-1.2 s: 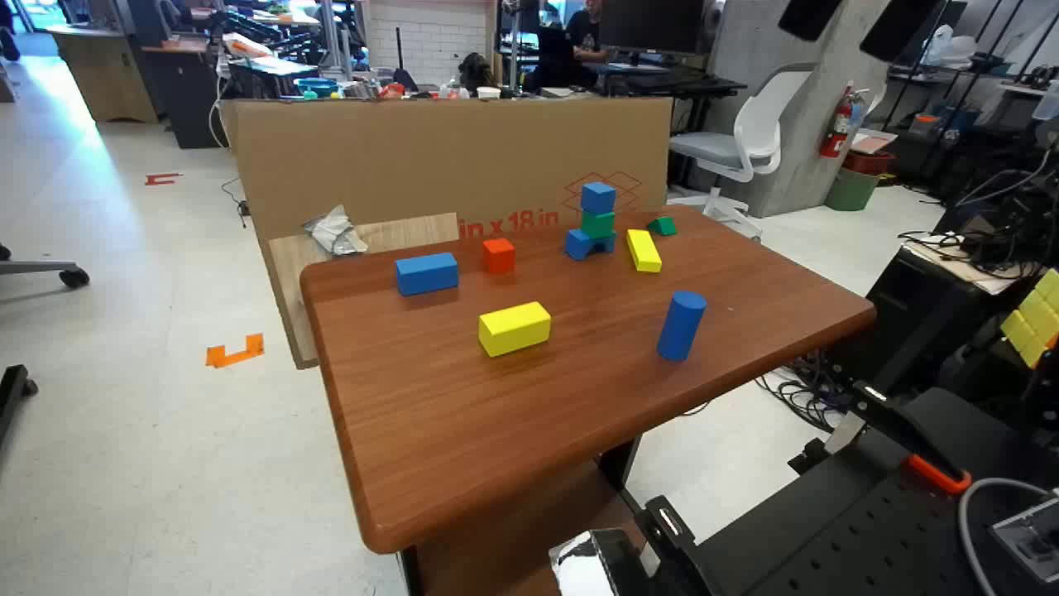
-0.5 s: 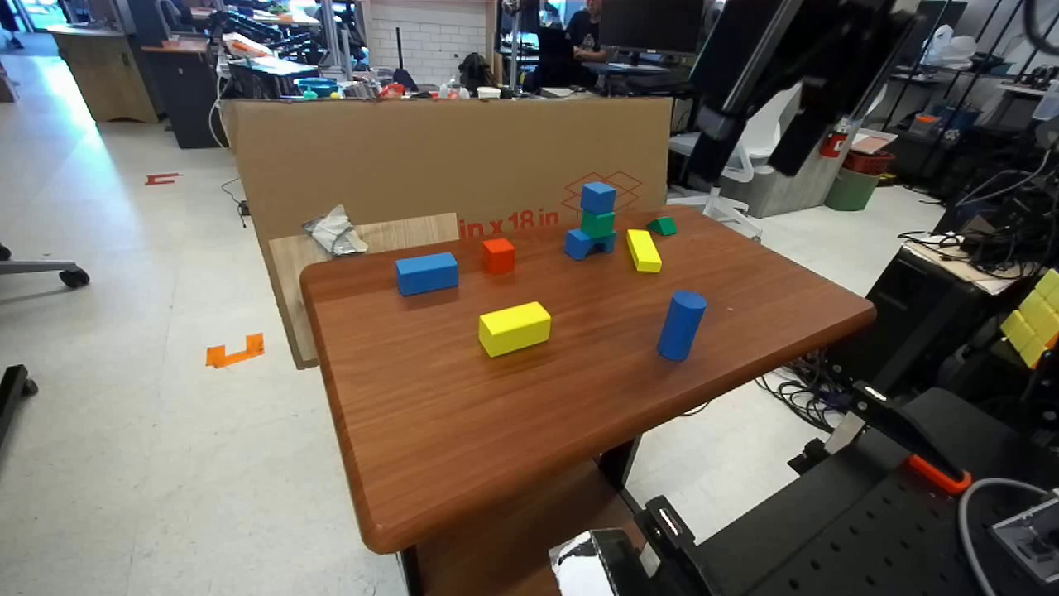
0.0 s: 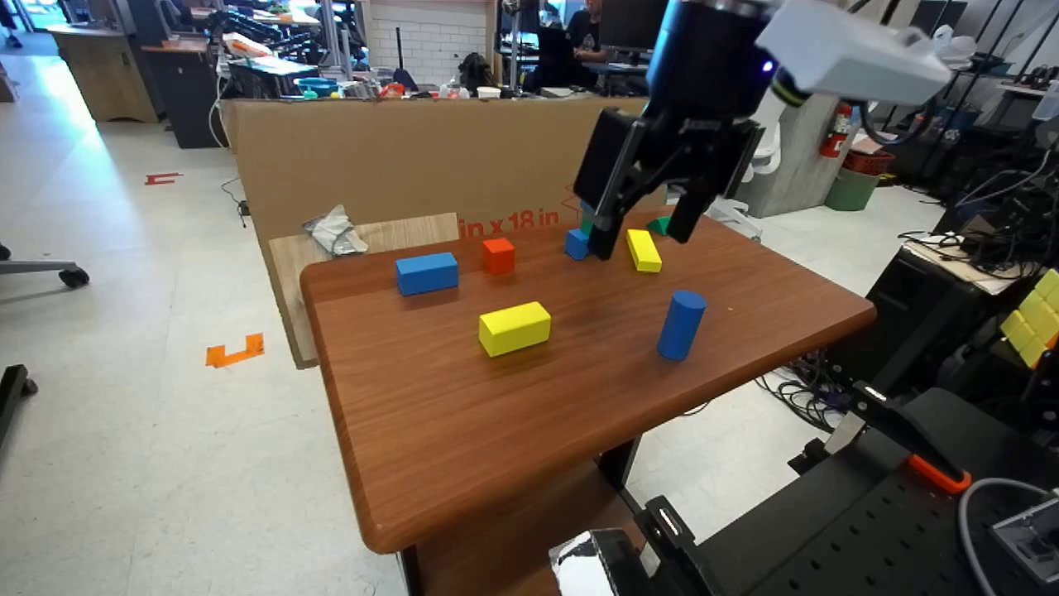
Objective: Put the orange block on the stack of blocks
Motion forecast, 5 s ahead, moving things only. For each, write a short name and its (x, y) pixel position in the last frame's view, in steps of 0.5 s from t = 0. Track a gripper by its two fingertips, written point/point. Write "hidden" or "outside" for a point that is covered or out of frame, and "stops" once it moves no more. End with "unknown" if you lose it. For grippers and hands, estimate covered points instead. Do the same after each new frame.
orange cube: (498, 255) (498, 255) (498, 255) (498, 255) (498, 255) (498, 255) (498, 255) (499, 238) (514, 183) (538, 116) (586, 104)
gripper: (671, 239)/(600, 255) (614, 240)/(545, 254) (579, 239)/(512, 254) (561, 237)/(494, 254) (555, 242)/(491, 259) (542, 243)/(478, 260) (528, 252)/(479, 267) (512, 242)/(490, 248) (504, 188)/(482, 192) (547, 115)/(525, 117) (598, 105)/(575, 107)

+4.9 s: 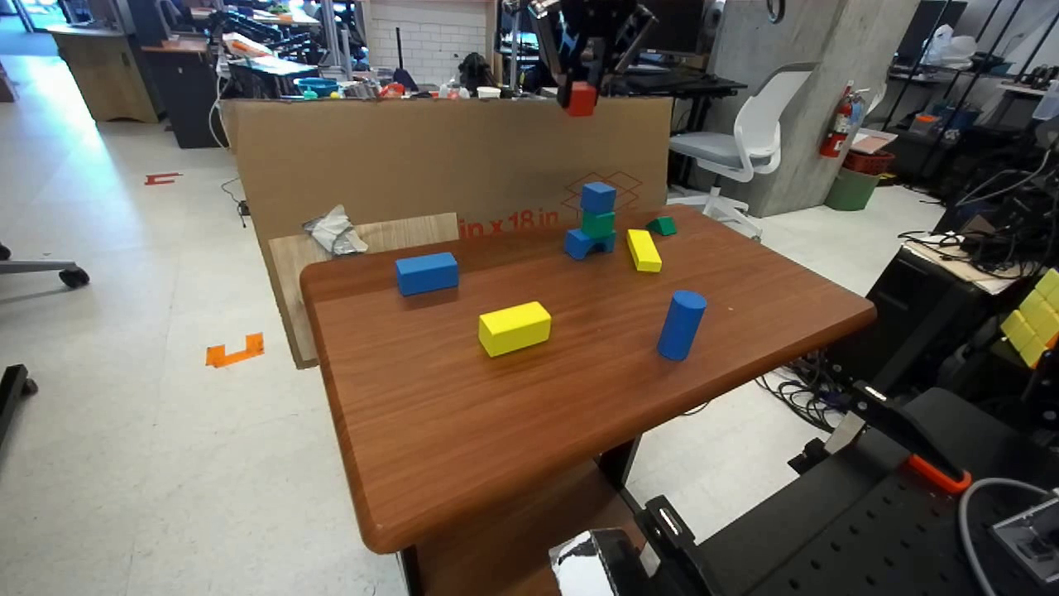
orange cube: (579, 99) (604, 119) (608, 129) (608, 137) (607, 147) (607, 157) (607, 167) (598, 179) (603, 167) (605, 177) (602, 177)
gripper: (588, 102)/(564, 104) (613, 122)/(589, 124) (617, 140)/(594, 142) (612, 146)/(589, 148) (615, 146)/(592, 147) (614, 160)/(591, 162) (613, 169)/(590, 171) (602, 181)/(580, 183) (608, 165)/(586, 166) (610, 179)/(589, 181) (619, 178)/(577, 181)

